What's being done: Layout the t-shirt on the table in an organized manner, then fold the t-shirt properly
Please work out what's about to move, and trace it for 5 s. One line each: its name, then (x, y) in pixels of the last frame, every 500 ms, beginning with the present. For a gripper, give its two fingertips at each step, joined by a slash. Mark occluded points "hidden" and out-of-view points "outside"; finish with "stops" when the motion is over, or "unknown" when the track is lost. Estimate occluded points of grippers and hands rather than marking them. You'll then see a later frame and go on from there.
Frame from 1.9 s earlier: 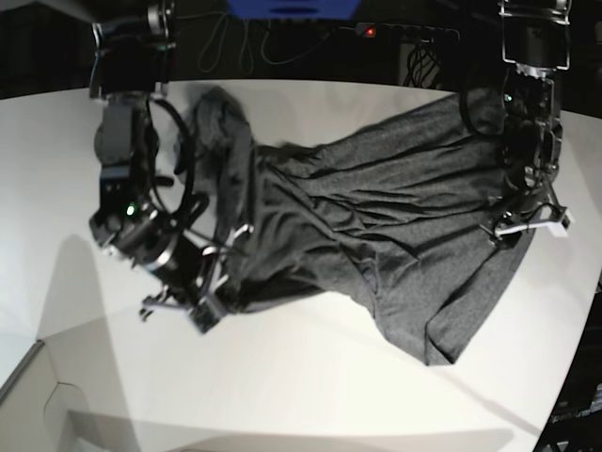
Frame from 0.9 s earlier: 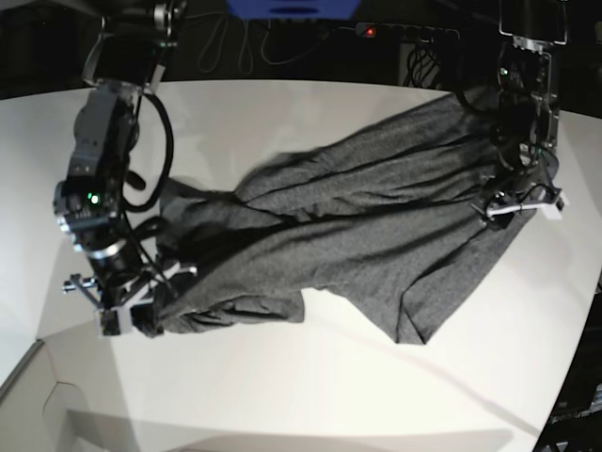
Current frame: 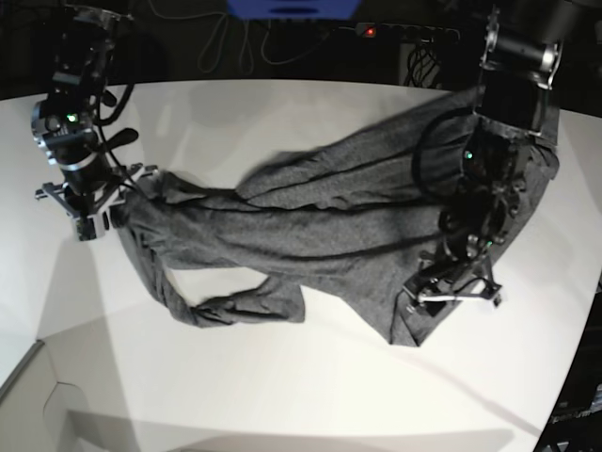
dark grey long-sleeved t-shirt: (372, 217) (381, 213) (386, 209) stops
robot's left gripper: (444, 289)/(419, 313) (478, 257)/(455, 280) (487, 244)/(465, 269) (487, 245)/(465, 270) (487, 244)/(465, 270) (487, 244)/(465, 269) (487, 246)/(465, 271) (474, 280)/(451, 306) (385, 281)/(358, 304) (368, 281)/(341, 304) (367, 278)/(340, 301)
robot's right gripper: (122, 225)/(112, 227) (132, 285)/(107, 289) (245, 301)/(223, 318) (276, 306)/(256, 321) (268, 312)/(267, 313) (257, 423)/(256, 423) (337, 297)/(336, 298) (318, 292)/(310, 299) (230, 247)/(222, 252) (210, 245)/(201, 249) (210, 244)/(202, 248)

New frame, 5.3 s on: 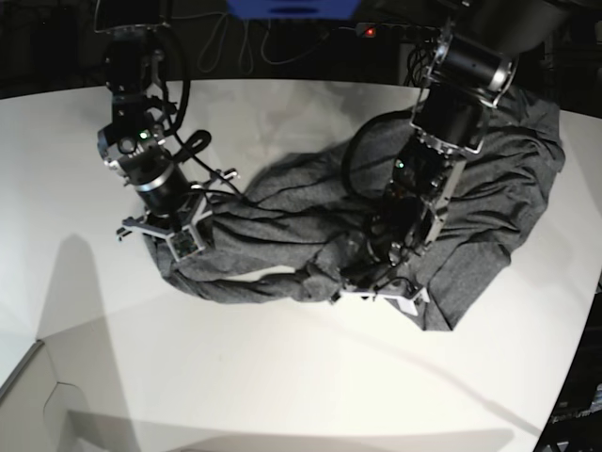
robot's left gripper: (358, 285)/(349, 292) (354, 312)/(352, 313) (305, 353)/(304, 353) (363, 310)/(362, 309) (361, 425)/(360, 424) (339, 340)/(340, 338) (374, 369)/(374, 368) (384, 411)/(383, 399) outside/(392, 415) (458, 335)/(425, 313) (436, 314)/(404, 296)
robot's right gripper: (210, 244)/(202, 248) (209, 240)/(200, 245) (116, 243)/(108, 245) (107, 246)/(98, 248) (102, 245)/(93, 246) (101, 239)/(92, 241) (102, 241)/(93, 242) (102, 241)/(93, 242) (102, 242)/(93, 243) (187, 229)/(169, 237) (209, 212)/(193, 220)

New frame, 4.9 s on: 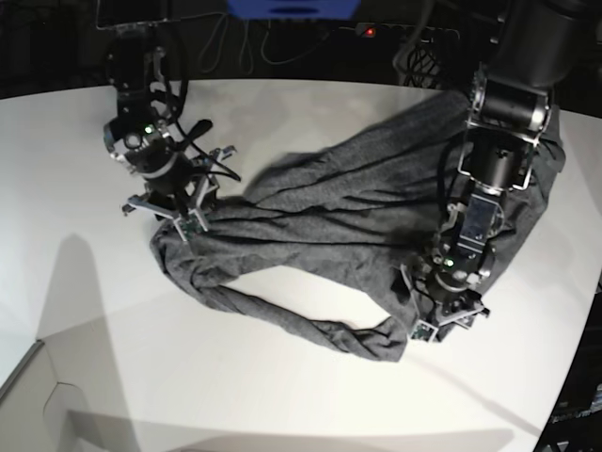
dark grey long-sleeved t-shirt: (388, 213) (369, 218) (332, 230) (327, 231) (327, 231) (327, 231) (357, 253) (362, 256) stops
robot's left gripper: (437, 313)/(404, 295) (463, 316)/(431, 300) (471, 322)/(439, 306) (524, 385)/(485, 383) (474, 284)/(430, 282) (458, 249)/(419, 247) (522, 279)/(487, 282) (537, 333)/(499, 340) (520, 238)/(483, 241) (513, 222)/(477, 226) (513, 227)/(478, 231)
robot's right gripper: (211, 207)/(195, 215) (166, 228)/(150, 233) (98, 264)/(83, 265) (86, 291)/(64, 293) (139, 221)/(117, 227) (180, 182)/(158, 191) (183, 173)/(162, 182) (225, 176)/(201, 190) (270, 186)/(247, 201) (276, 190)/(257, 202) (233, 233)/(231, 235)

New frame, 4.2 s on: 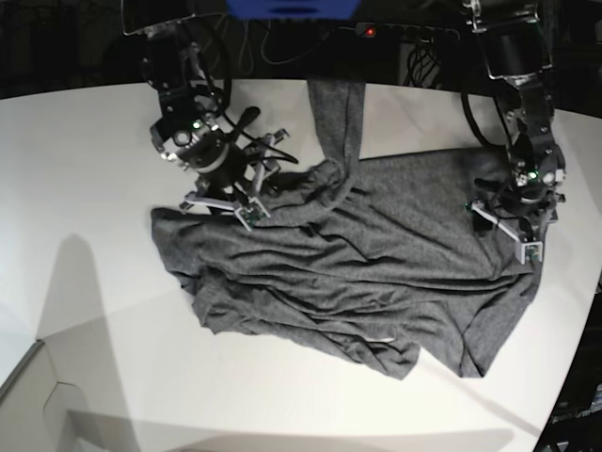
dark grey long-sleeved t-shirt: (362, 256) (360, 257) (358, 258) (356, 259) (360, 258) (364, 257) (369, 256) (374, 262) (384, 264) (385, 265) (380, 267)
robot's left gripper: (516, 227)/(480, 230) (513, 224)/(477, 228) (513, 227)/(477, 231) (542, 260)/(507, 271) (433, 232)/(398, 237) (345, 192)/(309, 185) (292, 173)/(257, 160) (319, 171)/(318, 171) (470, 238)/(468, 238) (547, 286)/(546, 286) (543, 336)/(542, 336)
robot's right gripper: (274, 190)/(251, 205) (262, 204)/(261, 205) (207, 228)/(204, 230) (218, 242)/(215, 243) (273, 310)/(270, 312) (280, 322)/(278, 324) (280, 330)/(278, 331) (228, 355)/(226, 356) (230, 314)/(228, 315) (190, 313)/(188, 314) (264, 194)/(248, 207)

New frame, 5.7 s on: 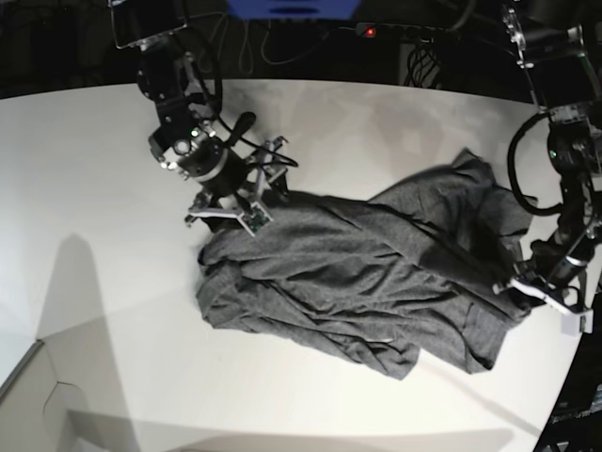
dark grey long-sleeved t-shirt: (376, 268) (373, 268) (366, 268) (347, 268) (333, 265) stops
robot's left gripper: (509, 316)/(508, 316) (496, 270)/(492, 270) (485, 258)/(459, 254) (452, 226)/(428, 208) (478, 223)/(455, 206) (504, 241)/(482, 221) (475, 264)/(450, 256) (444, 273)/(421, 269) (491, 291)/(469, 289) (497, 319)/(474, 317) (470, 230)/(441, 218)
robot's right gripper: (282, 198)/(251, 222) (238, 237)/(236, 238) (172, 276)/(170, 277) (120, 298)/(118, 299) (88, 310)/(86, 310) (83, 307)/(81, 307) (86, 314)/(84, 314) (85, 302)/(83, 302) (72, 300)/(71, 299) (75, 291)/(51, 291) (71, 247)/(44, 243)

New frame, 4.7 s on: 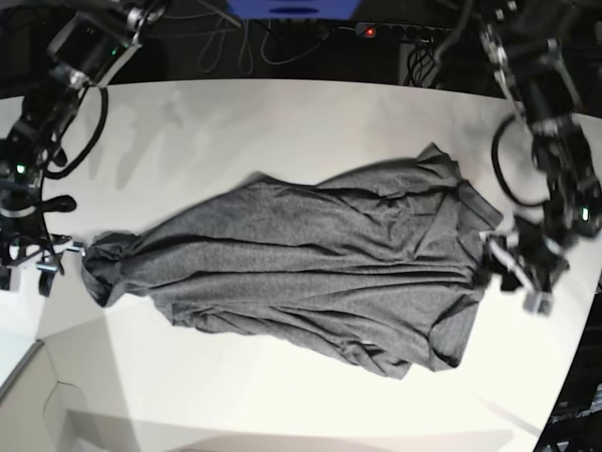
robot's left gripper: (499, 289)/(475, 283) (476, 221)/(446, 211) (461, 217)/(432, 209) (444, 205)/(441, 204) (450, 207)/(449, 207) (373, 129)/(372, 128) (370, 139)/(369, 137) (329, 111)/(316, 97) (438, 175)/(423, 168) (445, 174)/(430, 169) (463, 230)/(449, 229)
robot's right gripper: (48, 289)/(21, 284) (83, 233)/(56, 228) (85, 217)/(58, 212) (81, 217)/(54, 213) (83, 218)/(55, 213) (85, 218)/(58, 214) (98, 213)/(71, 211) (104, 212)/(76, 209) (121, 209)/(93, 209) stops

